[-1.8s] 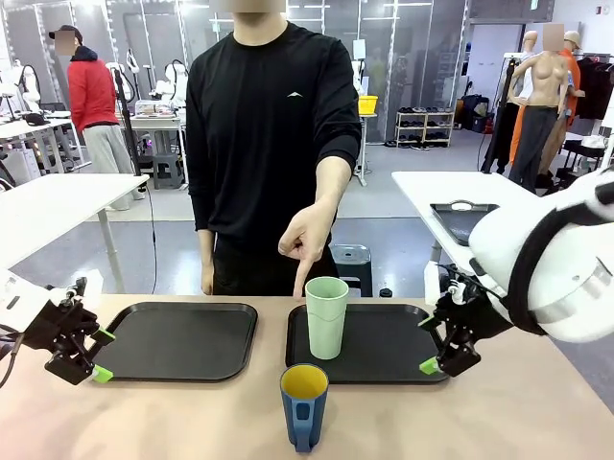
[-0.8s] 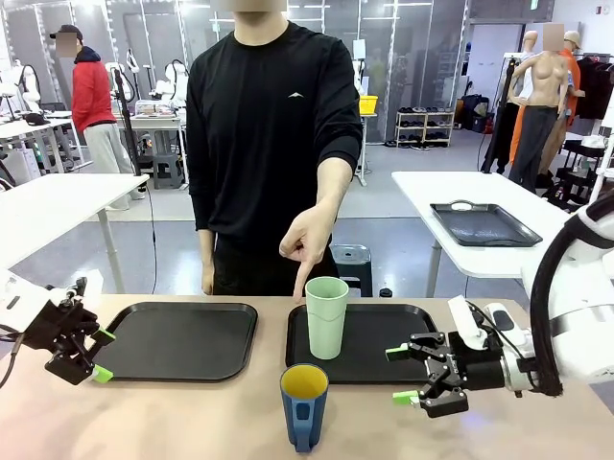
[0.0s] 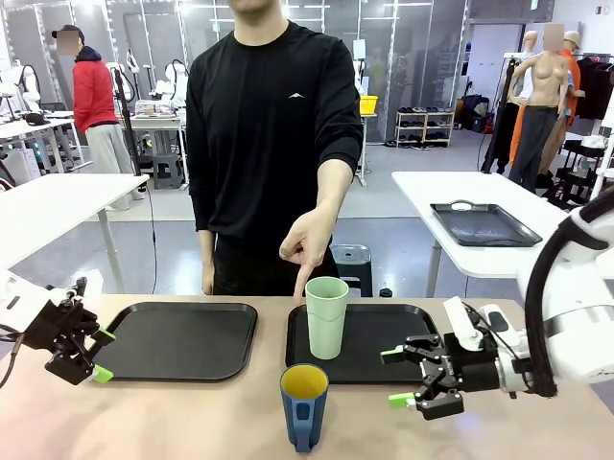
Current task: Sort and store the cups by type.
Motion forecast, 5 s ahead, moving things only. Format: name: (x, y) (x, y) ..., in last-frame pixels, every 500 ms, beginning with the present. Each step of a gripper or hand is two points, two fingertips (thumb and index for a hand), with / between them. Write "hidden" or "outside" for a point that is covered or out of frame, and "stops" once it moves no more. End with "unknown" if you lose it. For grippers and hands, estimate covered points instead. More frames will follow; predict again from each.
blue mug with yellow interior: (304, 405) (304, 405) (304, 405) (304, 405) (304, 405) (302, 403) (299, 399) (296, 395) (268, 380) (237, 350) (205, 317)
hand on the right: (290, 259)/(296, 301) (289, 259)/(296, 302) (289, 259)/(295, 303) (289, 259)/(295, 303) (288, 260)/(295, 305) (299, 265)/(307, 301) (317, 273)/(326, 294) (336, 281)/(345, 287) (344, 290)/(352, 297) outside outside
robot's right gripper: (380, 362)/(387, 401) (345, 378)/(354, 417) (326, 384)/(336, 423) (312, 387)/(322, 425) (298, 390)/(308, 428) (286, 395)/(294, 429) (282, 394)/(288, 422) (274, 385)/(279, 415) (251, 369)/(250, 399) (227, 346)/(219, 373) (203, 310)/(187, 330)

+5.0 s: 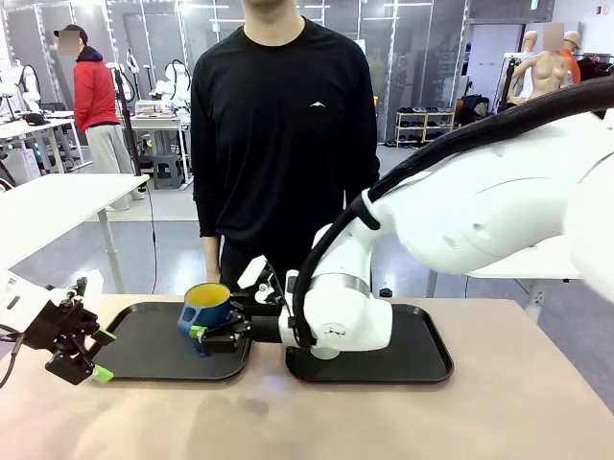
blue mug with yellow interior: (205, 317) (193, 314) (191, 307) (191, 305) (190, 310) (191, 320) (193, 326) stops
robot's right gripper: (203, 310)/(187, 330) (191, 308)/(171, 326) (199, 299)/(179, 314) (191, 303)/(170, 317) (193, 303)/(173, 317) (194, 314)/(174, 329) (198, 321)/(178, 335) (207, 319)/(181, 338) (211, 316)/(185, 335) (215, 320)/(188, 340) (222, 323)/(195, 343)

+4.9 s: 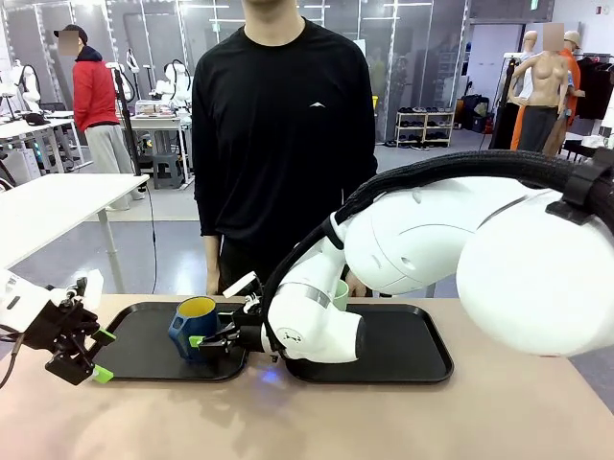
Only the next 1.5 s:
robot's right gripper: (220, 321)/(193, 341) (228, 329)/(202, 351) (234, 334)/(209, 359) (234, 333)/(209, 358)

